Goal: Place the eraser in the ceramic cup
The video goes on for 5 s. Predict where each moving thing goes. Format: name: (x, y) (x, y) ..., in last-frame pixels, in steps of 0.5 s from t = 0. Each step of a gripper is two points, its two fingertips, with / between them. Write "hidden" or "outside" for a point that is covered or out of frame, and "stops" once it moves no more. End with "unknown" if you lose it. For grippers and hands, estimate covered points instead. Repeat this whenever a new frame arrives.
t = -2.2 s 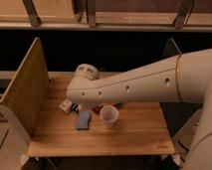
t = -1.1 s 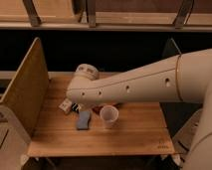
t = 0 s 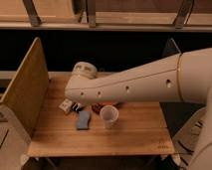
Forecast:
robot's right gripper: (81, 106)/(102, 98) (79, 81)/(99, 72) (82, 80)/(103, 73) (90, 82)/(111, 81) (91, 82)/(112, 82) (90, 89)/(110, 89) (83, 93)/(102, 92) (76, 98)/(95, 95) (73, 102)/(91, 98) (75, 102)/(92, 98) (75, 102)/(92, 98)

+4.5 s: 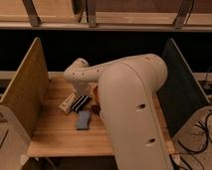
black and white striped eraser: (81, 102) (81, 102) (81, 102) (81, 102) (82, 102) (86, 101) (87, 95) (92, 86) (95, 82) stops
blue sponge: (83, 120) (83, 120) (83, 120) (83, 120) (85, 121) (87, 122) stops
robot's right gripper: (75, 102)/(92, 98) (75, 102)/(92, 98) (76, 101)/(93, 97) (77, 101)/(93, 98) (80, 101)/(90, 99) (86, 97)/(87, 97) (89, 89)/(90, 89) (91, 77)/(93, 77) (96, 73)/(98, 73) stops

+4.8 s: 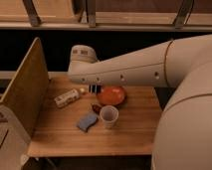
black and white striped eraser: (94, 82) (95, 82) (96, 82) (96, 81) (95, 77) hidden hidden hidden hidden hidden hidden
robot's right gripper: (97, 73)/(98, 73) (99, 73)/(100, 72) (99, 73)/(100, 72) (96, 72)/(98, 72) (93, 66)/(95, 65) (111, 76)/(113, 75) (115, 84)/(117, 83) stops

